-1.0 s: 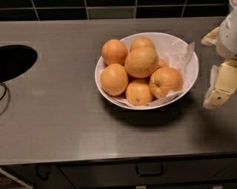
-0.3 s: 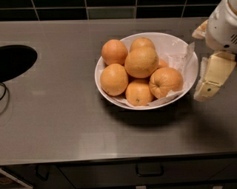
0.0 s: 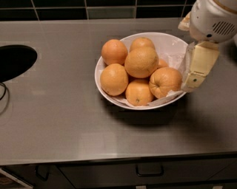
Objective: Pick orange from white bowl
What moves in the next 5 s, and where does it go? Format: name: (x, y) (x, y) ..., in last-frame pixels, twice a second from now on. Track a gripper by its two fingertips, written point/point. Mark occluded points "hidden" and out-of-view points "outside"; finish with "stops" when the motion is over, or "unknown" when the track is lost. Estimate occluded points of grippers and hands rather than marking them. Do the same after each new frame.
robot gripper: (186, 89)/(180, 27) (175, 82)/(167, 21) (170, 79)/(162, 19) (167, 78)/(159, 19) (160, 77)/(154, 28) (155, 79)/(149, 33) (151, 80)/(145, 37) (149, 79)/(145, 39) (148, 77)/(146, 41) (147, 77)/(146, 42) (143, 77)/(143, 43)

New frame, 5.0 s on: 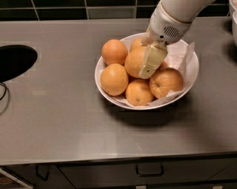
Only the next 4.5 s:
robot gripper: (143, 77)/(143, 43) (142, 76)/(142, 43) (140, 77)/(140, 42) (140, 76)/(140, 44) (140, 75)/(140, 46) (141, 76)/(141, 48) (141, 79)/(143, 49) stops

